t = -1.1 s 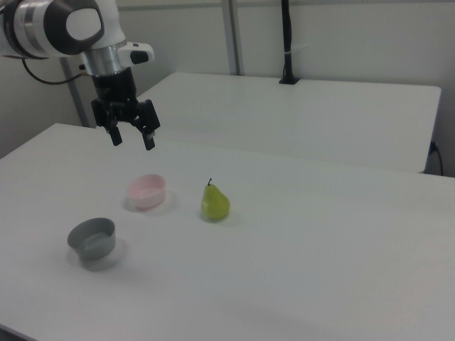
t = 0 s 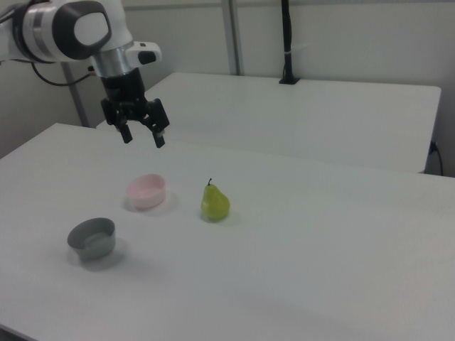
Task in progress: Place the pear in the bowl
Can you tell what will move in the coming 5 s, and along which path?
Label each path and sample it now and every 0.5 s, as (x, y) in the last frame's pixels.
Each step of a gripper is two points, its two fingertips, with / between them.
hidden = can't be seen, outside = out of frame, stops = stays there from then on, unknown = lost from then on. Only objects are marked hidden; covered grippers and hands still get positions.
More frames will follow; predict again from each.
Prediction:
green pear: (215, 203) (215, 203) (215, 203) (215, 203) (214, 203) (213, 203) (210, 195) (206, 180) (178, 175) (148, 171) (142, 174)
gripper: (161, 146)/(132, 142) (195, 155)/(164, 153) (221, 174)/(191, 171) (229, 191)/(200, 188) (227, 204)/(202, 196) (224, 207)/(202, 199) (223, 207)/(203, 199) (219, 187)/(199, 180) (174, 168)/(152, 163) (155, 174)/(133, 171) (153, 178)/(131, 175)

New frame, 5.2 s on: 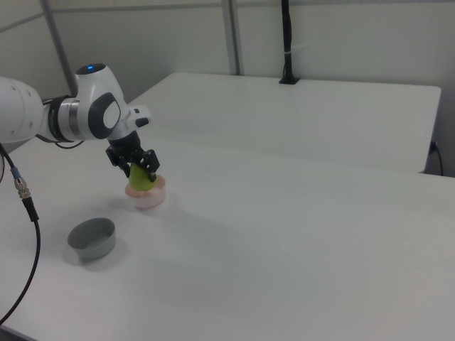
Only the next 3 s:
green pear: (141, 175) (143, 180) (145, 184) stops
gripper: (153, 180)/(132, 177) (157, 184)/(134, 181) (158, 181)/(133, 178) (160, 157)/(135, 154) (168, 143)/(140, 139) (169, 143)/(140, 139) (174, 142)/(146, 137)

